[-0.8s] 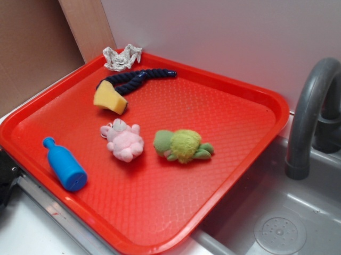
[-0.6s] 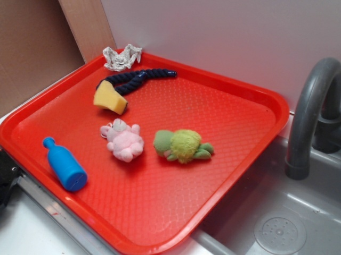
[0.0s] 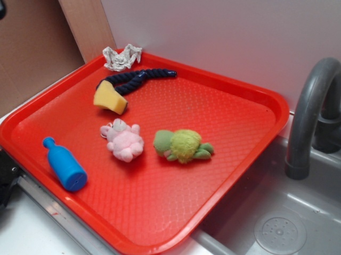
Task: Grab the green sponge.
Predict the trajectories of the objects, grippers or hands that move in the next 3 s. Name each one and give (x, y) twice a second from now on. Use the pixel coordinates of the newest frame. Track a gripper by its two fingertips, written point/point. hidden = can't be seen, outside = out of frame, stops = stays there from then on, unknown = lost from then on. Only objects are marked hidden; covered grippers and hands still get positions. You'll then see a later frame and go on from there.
yellow sponge with green scouring side: (110, 98) (110, 99) (110, 101) (111, 104) (109, 107) (85, 71) (71, 49)
robot's right gripper: outside outside/(20, 17) (35, 70)/(70, 47) (72, 98)/(103, 80) (90, 119)/(121, 103) (84, 97)/(106, 85) (57, 37)/(78, 29)

